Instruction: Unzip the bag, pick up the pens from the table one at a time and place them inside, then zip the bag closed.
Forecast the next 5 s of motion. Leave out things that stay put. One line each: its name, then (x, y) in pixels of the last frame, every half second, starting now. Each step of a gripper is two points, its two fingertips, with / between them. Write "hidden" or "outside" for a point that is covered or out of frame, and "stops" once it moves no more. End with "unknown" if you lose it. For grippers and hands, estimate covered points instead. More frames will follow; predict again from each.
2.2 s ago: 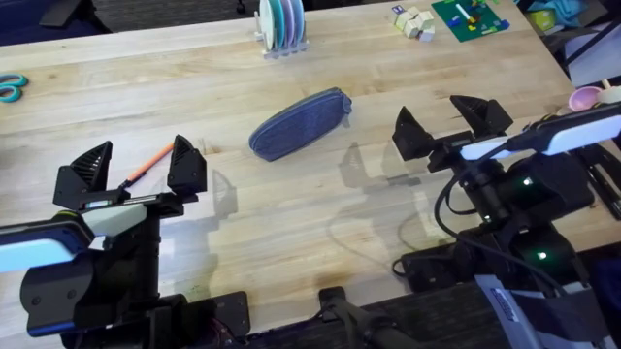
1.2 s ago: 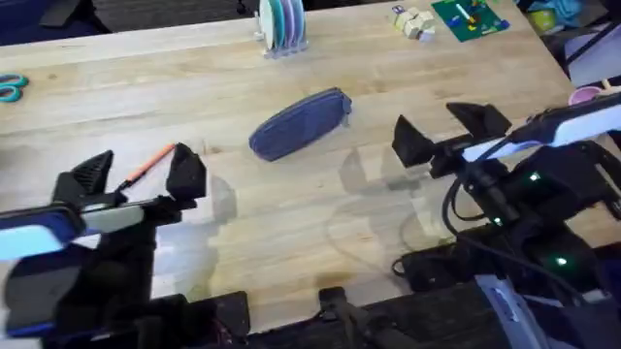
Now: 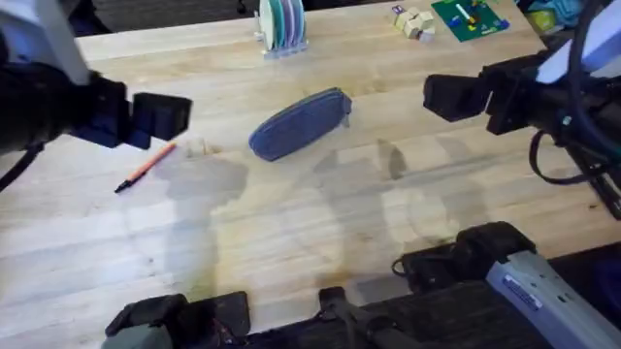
robot's left gripper: (102, 70)/(174, 95) (183, 63)/(227, 110) (224, 84)/(252, 127) (255, 105)/(274, 141) (262, 114)/(278, 146) (266, 121)/(274, 137) (270, 127)/(270, 127) stops
robot's right gripper: (431, 75)/(486, 64) (431, 75)/(486, 64) (431, 75)/(486, 64) (431, 75)/(486, 64) (431, 75)/(486, 64) (431, 75)/(486, 64) (424, 72)/(471, 77) (364, 78)/(401, 84) (338, 97)/(372, 100) (333, 100)/(361, 103) (345, 101)/(345, 101)

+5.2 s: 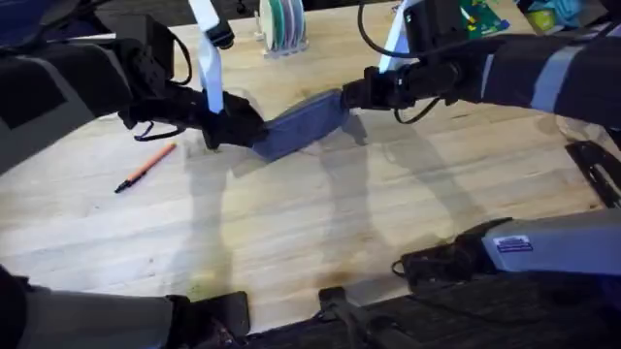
robot's left gripper: (270, 127)/(270, 128) (269, 128)/(269, 128) (266, 128)/(266, 128) (265, 128)/(265, 128) (267, 128)/(267, 128) (263, 113)/(278, 145) (240, 107)/(259, 138) (193, 86)/(221, 120) stops
robot's right gripper: (345, 102)/(345, 102) (333, 94)/(333, 94) (288, 106)/(288, 106) (257, 123)/(257, 123) (246, 134)/(283, 114) (300, 110)/(336, 80) (316, 136)/(344, 94) (337, 127)/(341, 67) (336, 100)/(336, 100) (315, 113)/(315, 113) (308, 122)/(308, 122)

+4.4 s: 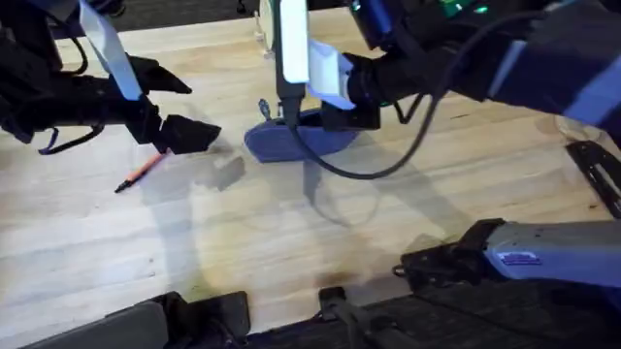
orange pen with black tip: (146, 168) (146, 168) (146, 168) (146, 168) (146, 168) (146, 168) (146, 168) (150, 172) (153, 174) (154, 146) (197, 96)
robot's left gripper: (191, 88)/(220, 121) (191, 88)/(220, 121) (180, 87)/(210, 121) (151, 103)/(185, 133) (124, 130)/(162, 159) (141, 150)/(172, 177) (148, 160)/(176, 184) (150, 162)/(172, 181) (159, 169)/(159, 169) (163, 148)/(164, 148) (184, 90)/(184, 90)
robot's right gripper: (319, 114)/(319, 114) (310, 121)/(310, 121) (305, 136)/(304, 129) (306, 154)/(302, 111) (306, 154)/(302, 111) (306, 154)/(302, 111) (307, 152)/(303, 110) (307, 152)/(303, 110) (307, 152)/(303, 110) (307, 126)/(305, 72) (328, 129)/(333, 66)

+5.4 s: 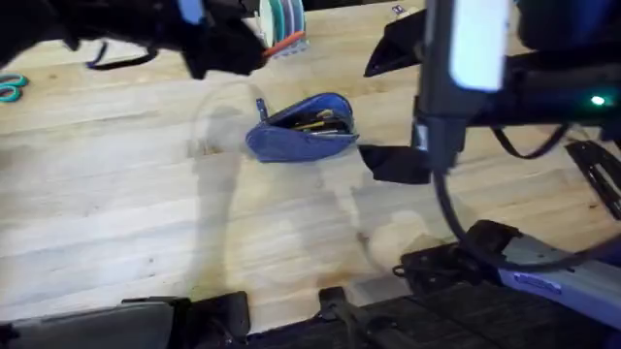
orange pen with black tip: (268, 53) (333, 56) (342, 80) (321, 106) (303, 116) (303, 119) (304, 125) (304, 125) hidden hidden (304, 125)
robot's left gripper: (270, 49)/(270, 49) (348, 58)/(348, 58) (343, 81)/(343, 81) (322, 105)/(322, 105) (301, 113)/(303, 115) (298, 94)/(327, 115) (243, 45)/(280, 66) (202, 45)/(236, 79) (194, 68)/(215, 114) (177, 77)/(190, 126) (195, 85)/(205, 125)
robot's right gripper: (357, 146)/(363, 77) (365, 145)/(374, 71) (365, 145)/(374, 71) (365, 145)/(374, 71) (365, 145)/(374, 71) (365, 145)/(374, 71) (365, 146)/(374, 71) (330, 124)/(352, 64) (291, 135)/(309, 86) (263, 116)/(288, 79) (244, 107)/(276, 87)

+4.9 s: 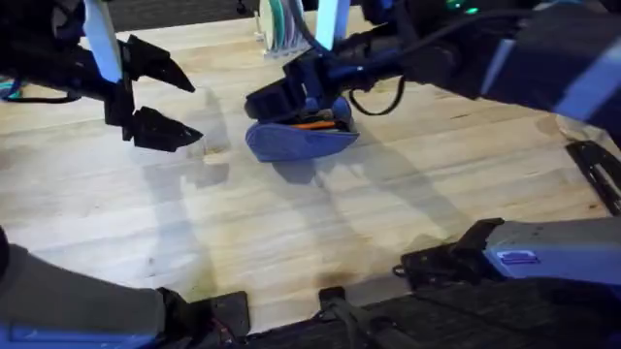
robot's left gripper: (194, 87)/(204, 127) (195, 82)/(205, 123) (195, 82)/(205, 123) (195, 82)/(205, 123) (198, 78)/(208, 119) (232, 93)/(237, 126) (261, 97)/(264, 128) (263, 112)/(263, 112) stops
robot's right gripper: (247, 106)/(278, 84) (236, 109)/(266, 95) (242, 112)/(262, 104) (252, 107)/(252, 107) (249, 89)/(249, 89) (250, 88)/(250, 88) (250, 88)/(250, 88) (266, 96)/(266, 96) (311, 91)/(311, 91) (353, 87)/(354, 87) (372, 105)/(372, 105)

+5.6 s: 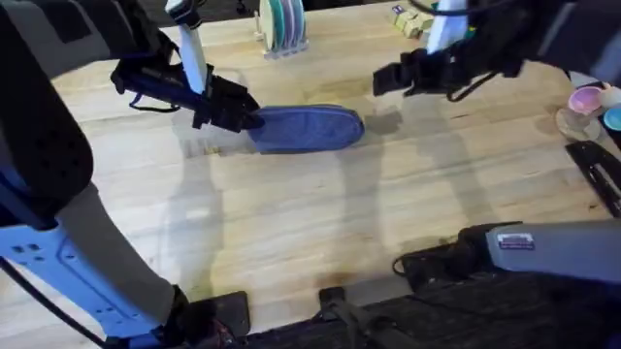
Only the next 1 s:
robot's left gripper: (265, 116)/(265, 116) (264, 115)/(264, 118) (263, 99)/(265, 131)
robot's right gripper: (377, 90)/(404, 91) (394, 66)/(435, 65) (399, 74)/(441, 70)

